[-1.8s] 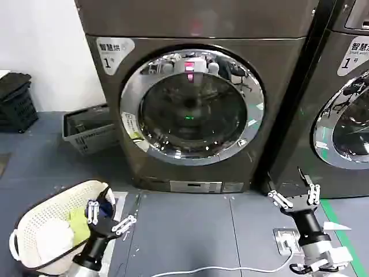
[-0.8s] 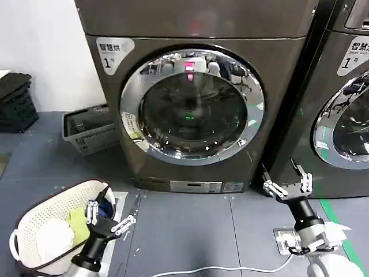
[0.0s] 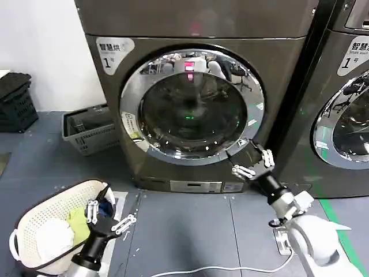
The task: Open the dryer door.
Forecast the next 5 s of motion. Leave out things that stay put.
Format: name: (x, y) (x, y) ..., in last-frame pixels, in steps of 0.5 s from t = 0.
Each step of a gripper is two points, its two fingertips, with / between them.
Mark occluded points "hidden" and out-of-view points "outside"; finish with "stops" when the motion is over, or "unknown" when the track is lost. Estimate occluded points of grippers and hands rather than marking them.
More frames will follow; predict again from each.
right gripper: (225, 151)/(250, 139) (205, 146)/(224, 132) (187, 138)/(208, 123) (170, 136)/(191, 120) (161, 134)/(181, 119) (152, 133)/(171, 118) (144, 132)/(162, 116) (138, 131)/(156, 115) (135, 130)/(151, 114) (134, 131)/(149, 115) (132, 136)/(145, 118)

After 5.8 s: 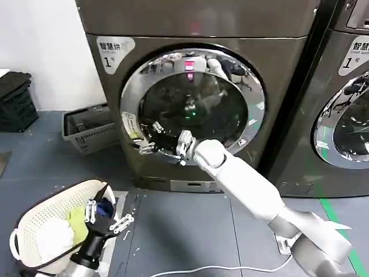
round glass dryer door with chrome rim: (193, 107) (191, 111) (190, 118) (189, 128) (193, 136) (193, 132) (192, 125) (196, 126) (203, 133) (219, 162) (312, 181)
left gripper: (107, 184)/(138, 194) (103, 180)/(133, 189) (89, 171)/(117, 179) (74, 154)/(100, 160) (74, 136)/(98, 141) (92, 126)/(115, 133) (111, 121)/(132, 130) (128, 124)/(147, 137) (145, 131)/(161, 150) (176, 141)/(187, 168) (209, 143)/(227, 167)
right gripper: (128, 143)/(140, 124) (130, 157)/(137, 135) (136, 176)/(138, 148) (145, 199)/(142, 168) (159, 213)/(151, 182) (169, 199)/(159, 166) (180, 189)/(171, 157) (209, 192)/(202, 160) (249, 199)/(245, 165) (300, 211)/(305, 178) outside

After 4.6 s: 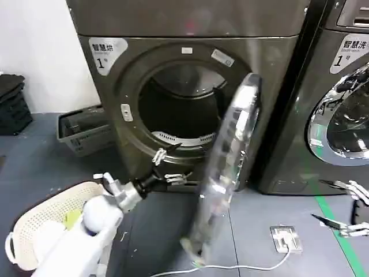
round glass dryer door with chrome rim: (222, 169) (315, 178) (330, 164) (333, 156) (333, 156) (334, 155) (335, 149) (336, 143) (336, 143) (337, 146) (338, 147)
left gripper: (182, 143)/(193, 172) (216, 145)/(235, 170) (255, 155)/(272, 184) (302, 165)/(318, 199) (334, 171)/(351, 205) (315, 168)/(330, 196) (305, 153)/(321, 178) (301, 140)/(320, 162) (310, 139)/(332, 163) (277, 140)/(299, 162) (215, 142)/(235, 159)

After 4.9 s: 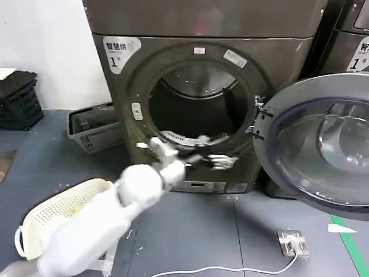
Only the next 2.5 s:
left gripper: (225, 137)/(247, 155) (175, 162)/(186, 174) (125, 186)/(124, 193) (94, 202)/(87, 207) (92, 207)/(85, 215) (89, 212)/(83, 222)

